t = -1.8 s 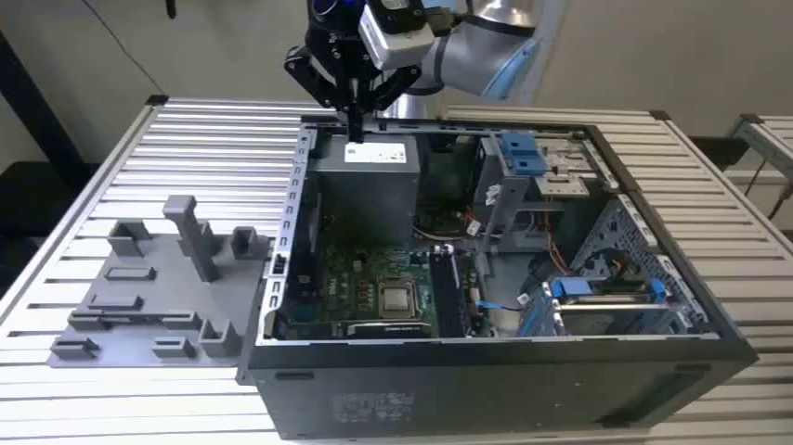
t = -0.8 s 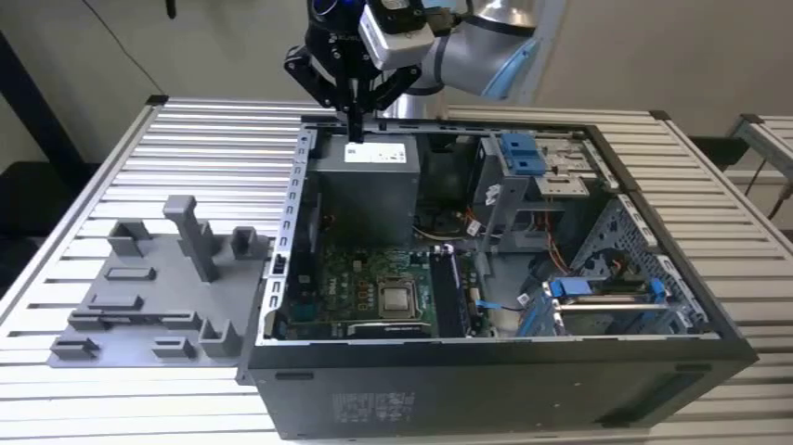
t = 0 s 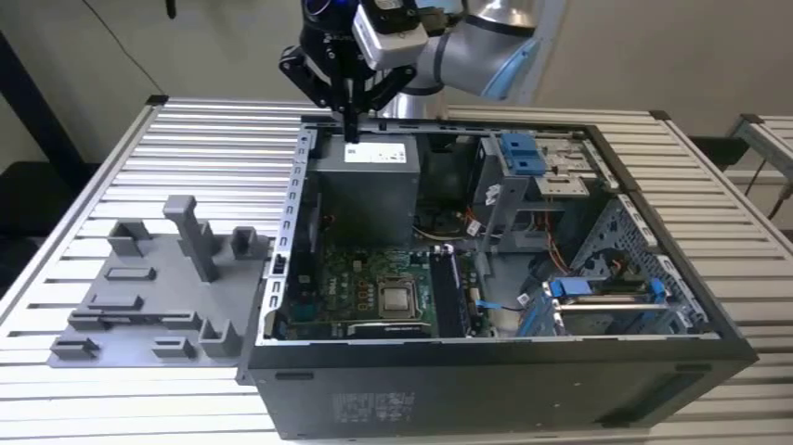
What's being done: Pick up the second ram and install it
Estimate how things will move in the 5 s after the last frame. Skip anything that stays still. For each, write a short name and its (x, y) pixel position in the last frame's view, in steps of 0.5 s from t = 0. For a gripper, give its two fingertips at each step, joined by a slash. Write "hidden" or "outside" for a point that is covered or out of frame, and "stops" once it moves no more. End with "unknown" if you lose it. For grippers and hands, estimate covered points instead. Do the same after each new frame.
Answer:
gripper: (353, 139)/(353, 139) (348, 139)/(347, 139) (342, 140)/(342, 139) (336, 140)/(336, 140) (327, 140)/(326, 140) (317, 140)/(317, 140) (310, 141)/(310, 141) (301, 141)/(300, 141) (292, 141)/(292, 141) (285, 141)/(285, 141) (276, 142)/(276, 142)

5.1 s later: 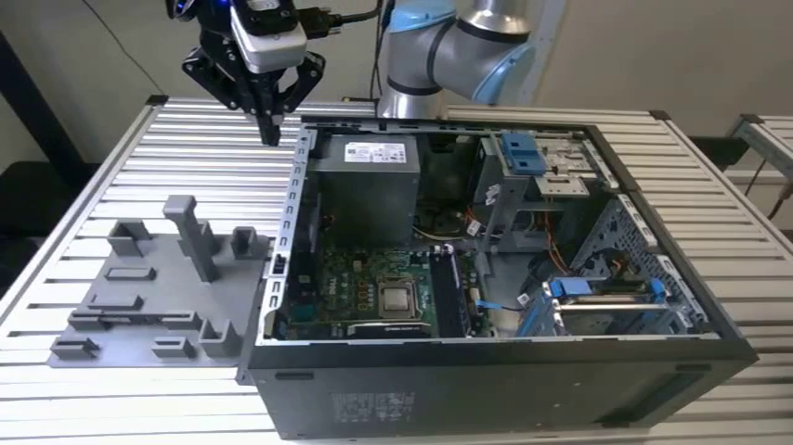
gripper: (274, 142)/(274, 142) (264, 142)/(264, 142) (253, 142)/(253, 142) (242, 142)/(241, 142) (230, 143)/(230, 142) (219, 143)/(218, 143) (209, 143)/(208, 143) (202, 143)/(202, 143) (196, 143)/(195, 143) (190, 143)/(190, 143) (185, 143)/(184, 143)

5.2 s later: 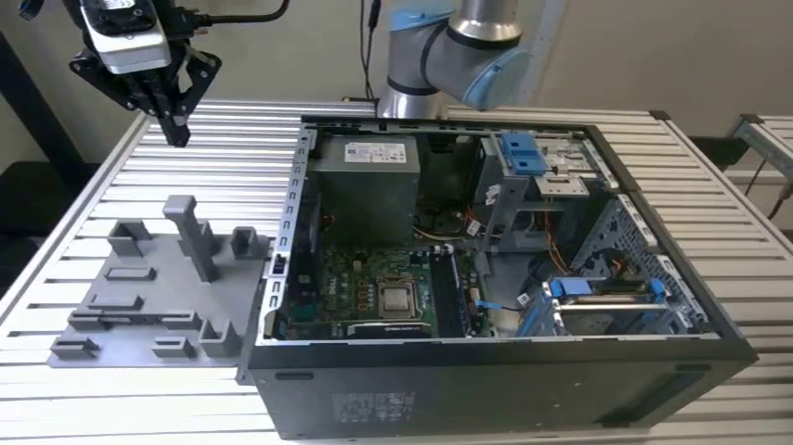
gripper: (182, 143)/(182, 143) (174, 143)/(174, 143) (165, 143)/(165, 143) (152, 144)/(151, 144) (139, 144)/(139, 144) (128, 145)/(127, 145) (119, 146)/(118, 146) (116, 146)/(115, 146) (116, 146)/(115, 146) (114, 149)/(113, 149) (111, 155)/(111, 155)

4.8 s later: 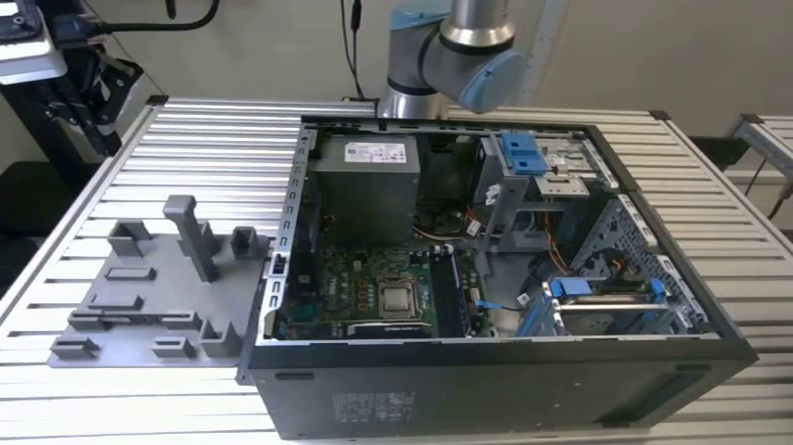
gripper: (112, 152)/(112, 152) (110, 158)/(109, 158) (107, 165)/(106, 165) (103, 174)/(102, 174) (99, 184)/(98, 184) (94, 194)/(94, 194) (90, 204)/(90, 204) (88, 211)/(87, 211) (87, 214)/(86, 214) (86, 220)/(85, 220) (87, 222)/(86, 222)

